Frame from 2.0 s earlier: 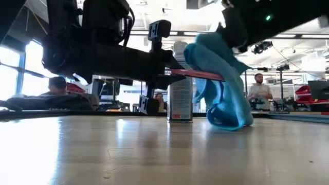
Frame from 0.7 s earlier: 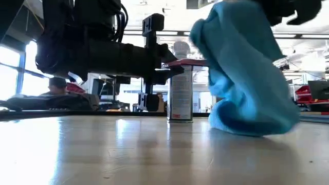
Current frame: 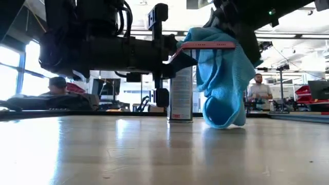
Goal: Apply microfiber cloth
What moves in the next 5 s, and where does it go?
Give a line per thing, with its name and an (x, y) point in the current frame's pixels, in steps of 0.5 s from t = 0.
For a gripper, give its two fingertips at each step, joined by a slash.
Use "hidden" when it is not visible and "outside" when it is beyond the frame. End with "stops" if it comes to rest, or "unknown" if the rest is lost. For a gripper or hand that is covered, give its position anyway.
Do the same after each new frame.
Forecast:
pink smartphone: (202, 51) (200, 49) (201, 46) (199, 45) (200, 52) (202, 27) (199, 34) (197, 41) stops
blue microfiber cloth: (222, 75) (249, 73) (243, 72) (238, 70) (235, 68) (238, 85) (237, 79) (236, 73) (262, 72) (239, 76) (228, 82)
left gripper: (191, 52)/(197, 62) (196, 47)/(203, 55) (196, 46)/(202, 55) (195, 45)/(200, 55) (192, 48)/(196, 57) (193, 29)/(199, 40) (191, 35)/(197, 45) (189, 42)/(195, 51) (189, 42)/(194, 52) (189, 40)/(193, 50) (189, 40)/(193, 50)
right gripper: (205, 37)/(211, 41) (216, 27)/(222, 32) (215, 26)/(222, 30) (212, 24)/(218, 28) (204, 28)/(210, 33) (222, 36)/(229, 41) (218, 26)/(225, 31) (215, 15)/(221, 22) (236, 0)/(244, 0) (210, 10)/(217, 13) (194, 18)/(200, 25)

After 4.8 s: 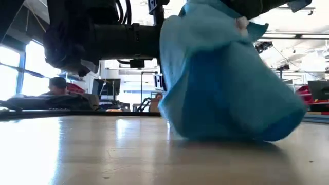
pink smartphone: (195, 39) (196, 43) (199, 41) (204, 43) (203, 41) (196, 45) (191, 31) (191, 12) (194, 3) (190, 4) (187, 22)
blue microfiber cloth: (225, 78) (234, 86) (247, 82) (249, 80) (239, 83) (252, 88) (267, 97) (259, 99) (250, 107) (249, 114) (253, 107)
left gripper: (189, 38)/(192, 48) (190, 41)/(194, 51) (193, 37)/(195, 47) (200, 34)/(196, 44) (199, 32)/(196, 42) (193, 34)/(189, 43) (184, 15)/(184, 22) outside outside outside outside
right gripper: (194, 15)/(200, 22) (203, 17)/(209, 22) (231, 4)/(237, 5) (205, 18)/(211, 24) (198, 18)/(204, 24) (232, 22)/(238, 28) (269, 46)/(275, 51) (260, 42)/(268, 48) (234, 23)/(253, 28) (239, 57)/(255, 63) (251, 79)/(260, 85)

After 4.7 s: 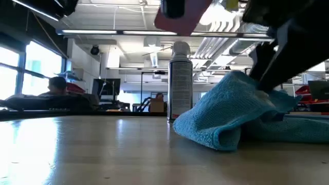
pink smartphone: (185, 6) (188, 32) (190, 58) (199, 65) (206, 59) (210, 60) (216, 62) (222, 59) (224, 58) (222, 62) (224, 57)
blue microfiber cloth: (249, 114) (256, 103) (262, 92) (251, 87) (237, 67) (206, 69) (202, 75) (237, 73) (275, 72) (216, 66) (246, 50)
left gripper: outside outside (225, 67)/(219, 85) (235, 59)/(229, 80) (247, 45)/(242, 72) (254, 44)/(247, 70) (260, 53)/(253, 78) (268, 54)/(259, 77) (269, 52)/(262, 77) (268, 59)/(260, 81) (270, 53)/(261, 77)
right gripper: (249, 83)/(258, 90) (252, 76)/(261, 82) (255, 68)/(264, 73) (236, 53)/(244, 58) (218, 35)/(226, 40) (195, 40)/(202, 46) (196, 46)/(204, 52) (223, 40)/(231, 45) (247, 28)/(255, 34) (210, 40)/(217, 45) (227, 26)/(234, 31)

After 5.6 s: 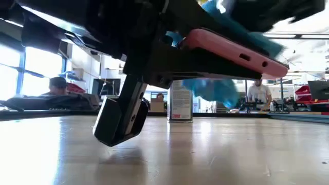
pink smartphone: (225, 58) (225, 56) (226, 54) (226, 53) (226, 53) (225, 54) (223, 59) (223, 65) (226, 58) (227, 54) (225, 51)
blue microfiber cloth: (226, 55) (182, 64) (189, 67) (196, 70) (208, 74) (191, 71) (183, 75) (196, 89) (232, 101) (256, 97) (271, 83)
left gripper: (269, 53)/(262, 77) (271, 52)/(263, 76) (270, 51)/(262, 73) (269, 49)/(261, 71) (267, 49)/(261, 71) (268, 51)/(261, 73) (267, 56)/(260, 78) (266, 62)/(258, 85) (268, 53)/(261, 76) (269, 47)/(263, 70) (269, 42)/(263, 65)
right gripper: (212, 30)/(220, 35) (186, 41)/(193, 46) (192, 40)/(199, 45) (197, 40)/(204, 45) (208, 40)/(215, 45) (192, 41)/(199, 46) (187, 45)/(194, 50) (202, 56)/(209, 61) (232, 74)/(242, 78) (243, 64)/(253, 68) (241, 35)/(250, 41)

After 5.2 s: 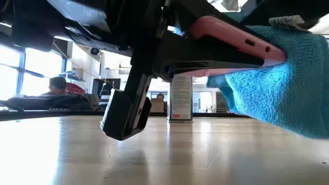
pink smartphone: (225, 50) (234, 17) (234, 35) (235, 38) (235, 41) (232, 41) (215, 33) (199, 25) (189, 19) (196, 10) (207, 1)
blue microfiber cloth: (278, 77) (266, 90) (244, 51) (229, 54) (213, 57) (208, 59) (245, 59) (283, 59) (276, 85) (263, 107) (252, 119)
left gripper: (269, 41)/(264, 63) (283, 4)/(277, 25) (283, 21)/(276, 46) (283, 22)/(276, 48) (284, 23)/(277, 49) (282, 22)/(275, 47) (266, 12)/(261, 29) (250, 2)/(246, 11) (239, 0)/(235, 2) outside outside
right gripper: (241, 24)/(249, 30) (266, 23)/(275, 29) (231, 22)/(240, 27) (221, 25)/(229, 30) (211, 29)/(219, 34) (209, 29)/(217, 35) (236, 17)/(245, 24) (264, 5)/(274, 13) (274, 37)/(282, 45) outside outside

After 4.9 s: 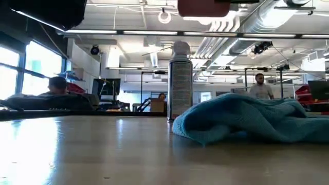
pink smartphone: (205, 1) (216, 2) (222, 2) (223, 1) (219, 1) (212, 6) (207, 11) (207, 10) stops

